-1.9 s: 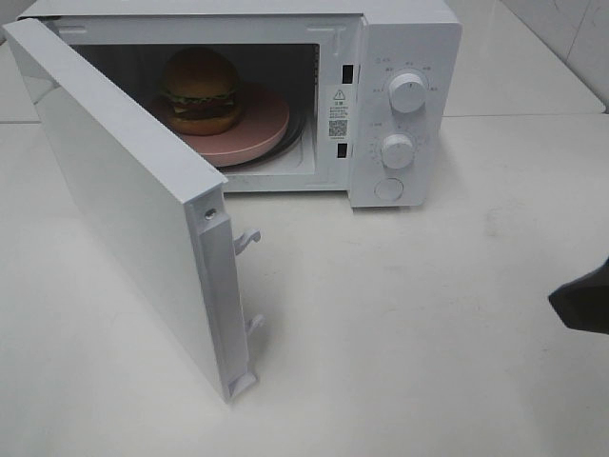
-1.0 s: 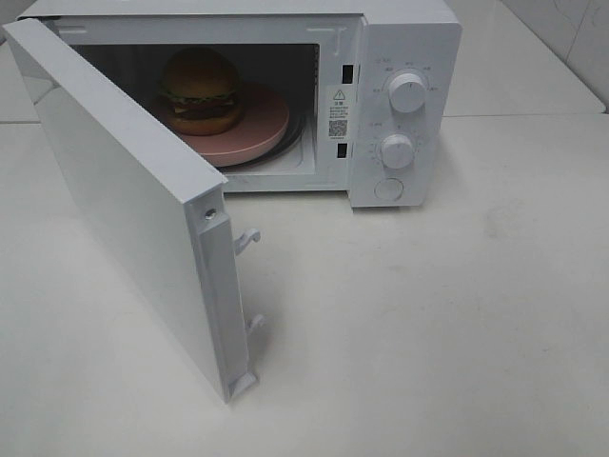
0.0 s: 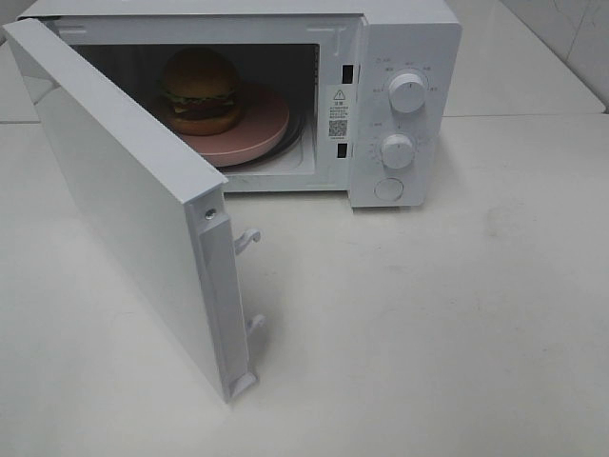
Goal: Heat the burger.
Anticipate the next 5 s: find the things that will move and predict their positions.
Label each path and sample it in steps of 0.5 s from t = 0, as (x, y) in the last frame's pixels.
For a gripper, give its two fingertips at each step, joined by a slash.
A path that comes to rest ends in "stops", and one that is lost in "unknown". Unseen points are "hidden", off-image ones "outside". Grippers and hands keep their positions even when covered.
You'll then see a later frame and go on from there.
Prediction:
white microwave door: (135, 198) (135, 198) (135, 198) (135, 198) (135, 198) (135, 198) (135, 198) (135, 198) (135, 198) (135, 198) (179, 163)
left gripper: outside outside outside outside outside outside outside outside outside (70, 149)/(77, 160) (130, 129)/(136, 140)

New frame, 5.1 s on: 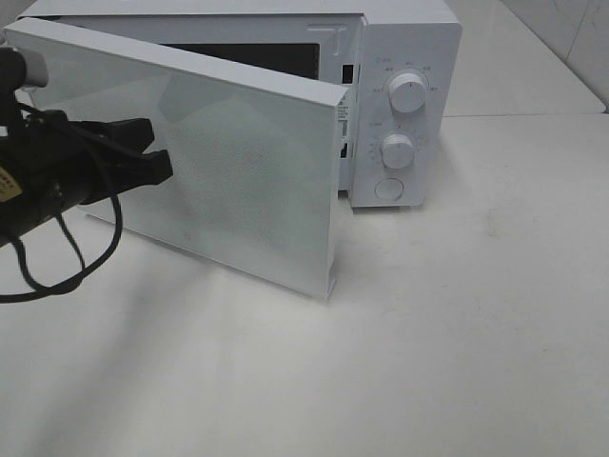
white microwave door: (190, 154) (197, 125) (198, 118) stops
left gripper: (145, 124)/(151, 135) (200, 98)/(209, 104) (247, 88)/(258, 93) (267, 86)/(277, 90) (269, 100)/(280, 104) (270, 170)/(284, 177) outside outside outside outside outside

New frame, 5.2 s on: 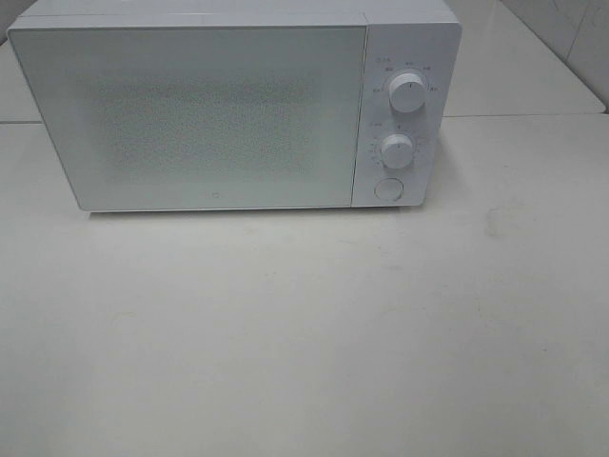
right gripper: outside outside outside outside outside outside outside (553, 115)/(561, 104) (505, 149)/(514, 141) (437, 163)/(447, 158) (390, 155)/(419, 154)

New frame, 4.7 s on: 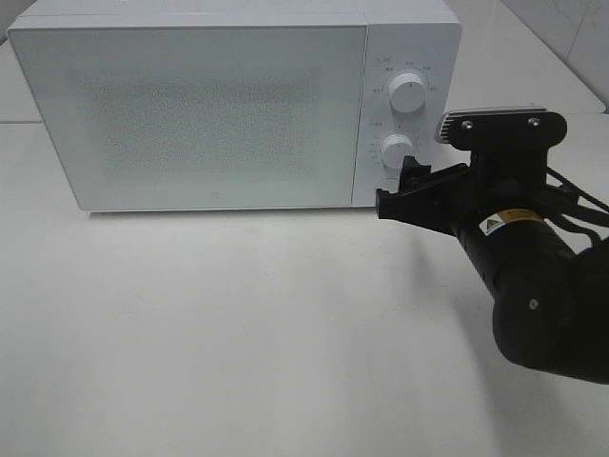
right gripper: (405, 164)/(416, 161) (377, 148)/(421, 148) (369, 140)/(421, 140) (370, 144)/(421, 144) (371, 148)/(421, 148) (376, 149)/(415, 149) (380, 149)/(412, 149) (380, 149)/(412, 149) (380, 148)/(411, 151) (381, 145)/(410, 154) (382, 142)/(409, 157)

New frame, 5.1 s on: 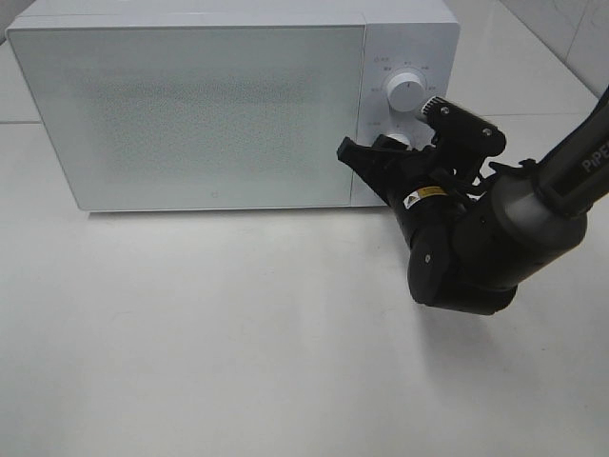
right gripper: (383, 142)/(409, 157) (388, 136)/(404, 163) (394, 134)/(399, 166) (396, 134)/(397, 166) (396, 134)/(396, 166) (397, 133)/(395, 166) (397, 133)/(394, 166) (397, 133)/(393, 166) (398, 132)/(393, 167) (398, 126)/(392, 174) (396, 122)/(392, 179)

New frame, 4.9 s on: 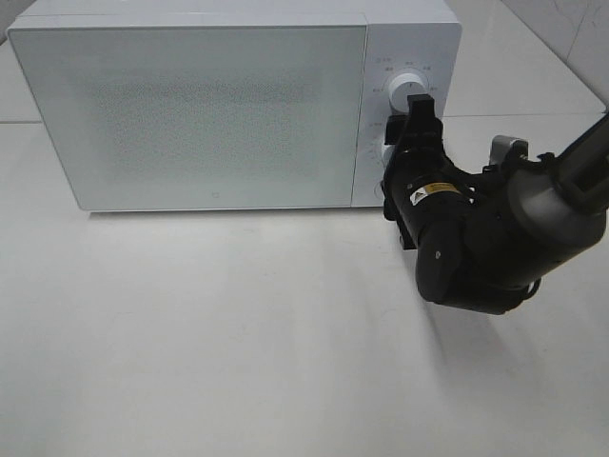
right gripper: (398, 121)/(392, 180) (388, 128)/(393, 177) (354, 165)/(365, 178) outside outside outside outside outside outside outside outside

